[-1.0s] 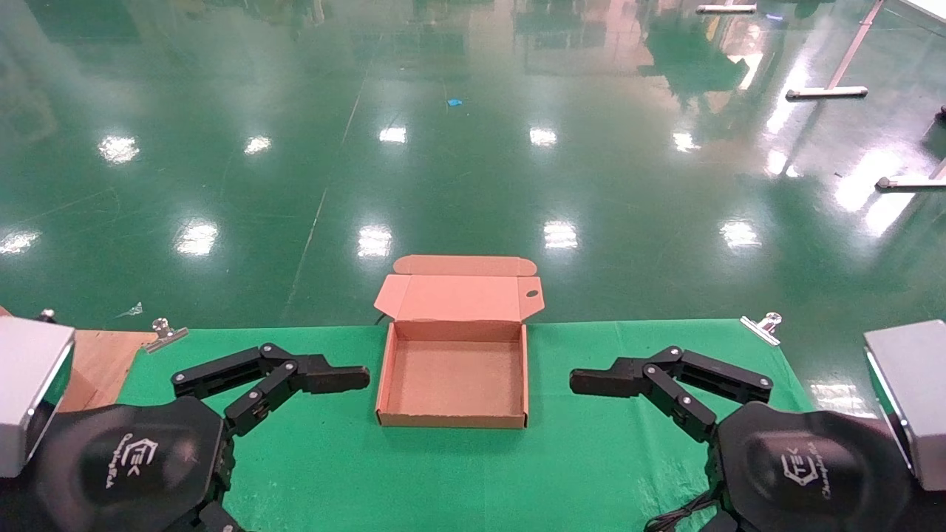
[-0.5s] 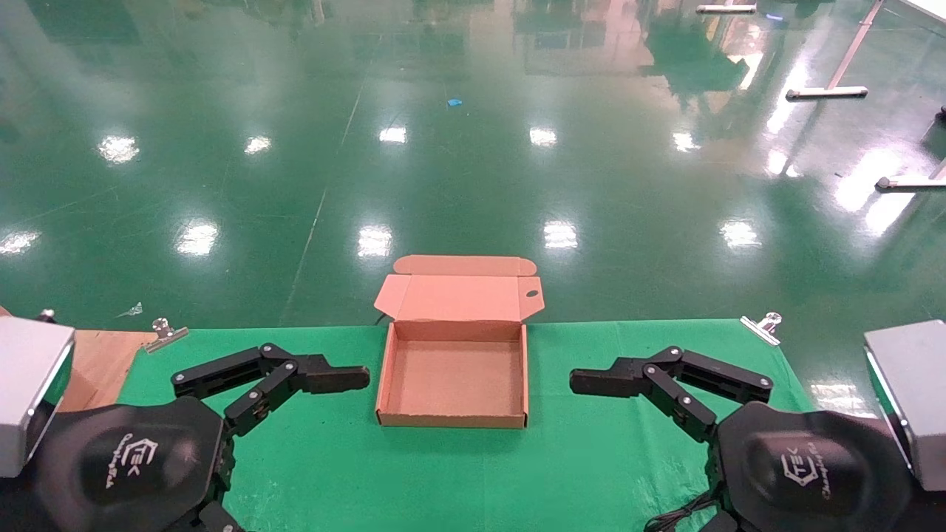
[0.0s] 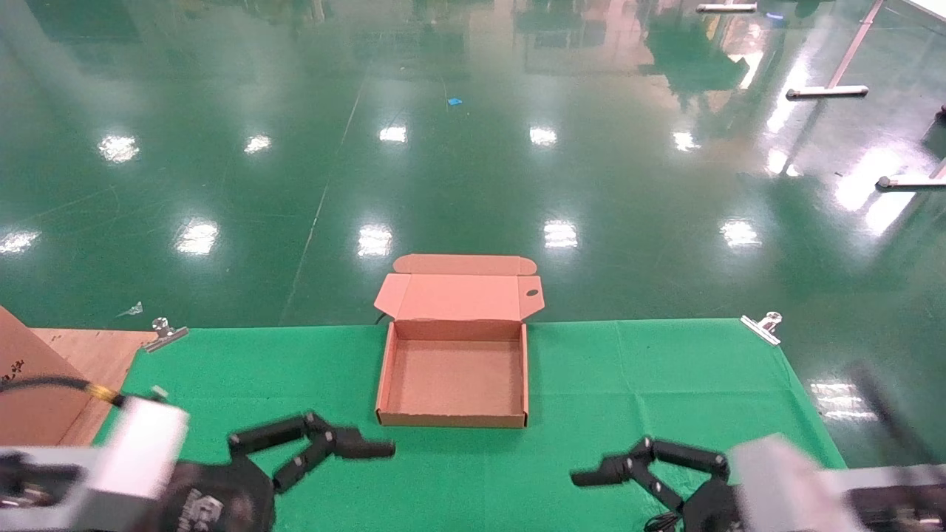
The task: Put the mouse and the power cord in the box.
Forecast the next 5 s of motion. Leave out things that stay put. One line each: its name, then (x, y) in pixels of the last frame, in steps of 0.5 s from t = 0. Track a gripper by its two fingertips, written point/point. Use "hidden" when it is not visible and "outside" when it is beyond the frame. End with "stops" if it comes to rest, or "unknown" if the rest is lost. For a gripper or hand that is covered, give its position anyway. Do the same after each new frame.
black wired mouse: (780, 522) (780, 522) (780, 522) (780, 522) (780, 522) (780, 522) (780, 522) (690, 449) (600, 377) (538, 327) (548, 319)
bundled black power cord: hidden hidden hidden hidden hidden hidden hidden hidden hidden (409, 291) (457, 313)
robot's left gripper: outside/(376, 447) outside/(313, 495) outside/(278, 512) outside/(266, 503) outside/(259, 501) outside/(258, 507) outside outside (326, 398)/(328, 389) (394, 303)/(395, 295) (447, 310)/(446, 302)
robot's right gripper: outside/(595, 515) outside/(658, 511) outside/(667, 497) outside/(661, 508) outside/(655, 508) outside/(653, 509) outside/(655, 523) (655, 493)/(650, 486) (589, 360)/(587, 357) (523, 300)/(521, 296) (537, 298)/(536, 294)

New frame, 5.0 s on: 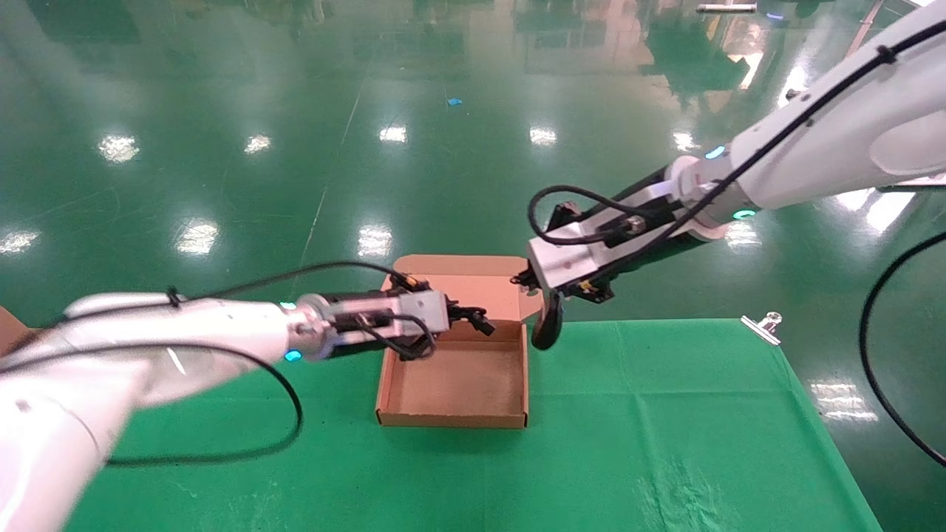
black wired mouse: (548, 319) (597, 330) (543, 337) (489, 340) (459, 374) (444, 382) (435, 387) stops
bundled black power cord: (457, 313) (454, 312) (456, 365) stops
robot's left gripper: (447, 310)/(446, 302) (455, 310)/(455, 301) (435, 302)/(431, 280) (351, 291)/(336, 247) (336, 295)/(314, 239) (341, 295)/(318, 237) (350, 291)/(322, 230) (356, 308)/(328, 239) (361, 373)/(342, 284) (361, 510)/(361, 379) outside/(363, 398)
robot's right gripper: (537, 298)/(536, 294) (557, 312)/(556, 309) (522, 309)/(520, 305) (443, 322)/(442, 318) (413, 336)/(411, 331) (420, 346)/(413, 328) (420, 399)/(417, 349) (441, 436)/(450, 359) (495, 472)/(508, 376) outside/(580, 420) outside/(595, 433)

